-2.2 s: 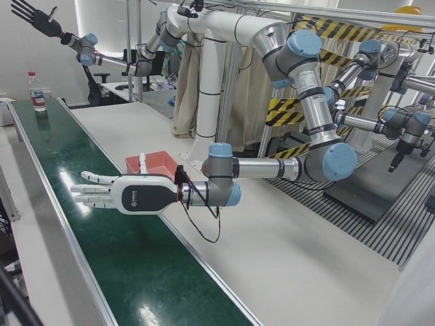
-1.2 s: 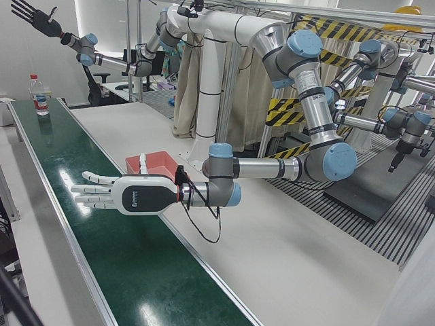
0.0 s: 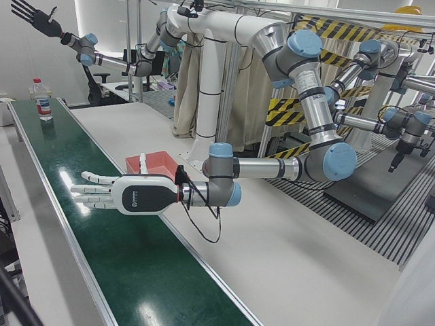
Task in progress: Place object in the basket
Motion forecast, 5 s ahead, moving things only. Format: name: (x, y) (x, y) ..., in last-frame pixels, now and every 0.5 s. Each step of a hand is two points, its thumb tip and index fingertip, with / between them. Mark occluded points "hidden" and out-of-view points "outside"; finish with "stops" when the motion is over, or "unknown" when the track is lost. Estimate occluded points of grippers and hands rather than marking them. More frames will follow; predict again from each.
clear plastic bottle with red cap: (43, 101) (44, 103) (45, 105) (46, 107) (48, 108) (50, 110) (51, 112) (53, 115) (54, 117) (56, 119) (57, 121)

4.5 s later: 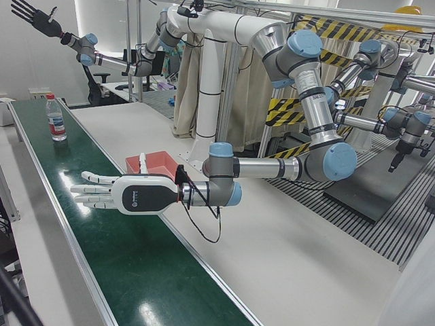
clear plastic bottle with red cap: (56, 119) (57, 121) (59, 124) (61, 126) (63, 128) (65, 131) (67, 134) (69, 137) (70, 140) (72, 143) (74, 146)
right white robot hand: (143, 154)/(82, 175) (142, 155)/(83, 175) (141, 155)/(83, 175) (142, 155)/(83, 175) (142, 155)/(82, 175) (138, 154)/(80, 173) (132, 153)/(77, 171) (127, 151)/(74, 168) (123, 148)/(71, 165) (120, 145)/(67, 162) (116, 143)/(64, 157)

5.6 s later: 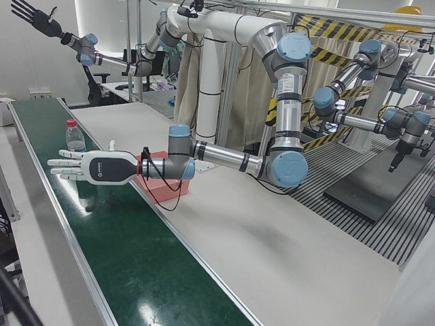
clear plastic bottle with red cap: (77, 149) (80, 153) (82, 157) (84, 159) (88, 158) (96, 154) (104, 150) (116, 145) (131, 138) (141, 147) (150, 156)
right white robot hand: (112, 141)/(60, 152) (106, 145)/(54, 155) (101, 147)/(50, 157) (102, 147)/(50, 157) (105, 144)/(58, 153) (110, 138)/(73, 145) (115, 132)/(88, 137) (125, 126)/(103, 130) (139, 119)/(119, 124) (150, 118)/(127, 126) (161, 117)/(135, 129)

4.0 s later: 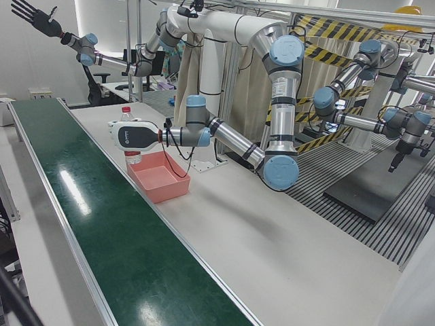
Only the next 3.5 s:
clear plastic bottle with red cap: (130, 137) (140, 146) (150, 155) (159, 165) (153, 173) (150, 177) stops
right white robot hand: (139, 120)/(119, 124) (149, 118)/(127, 126) (160, 117)/(135, 129) (171, 115)/(143, 131) stops

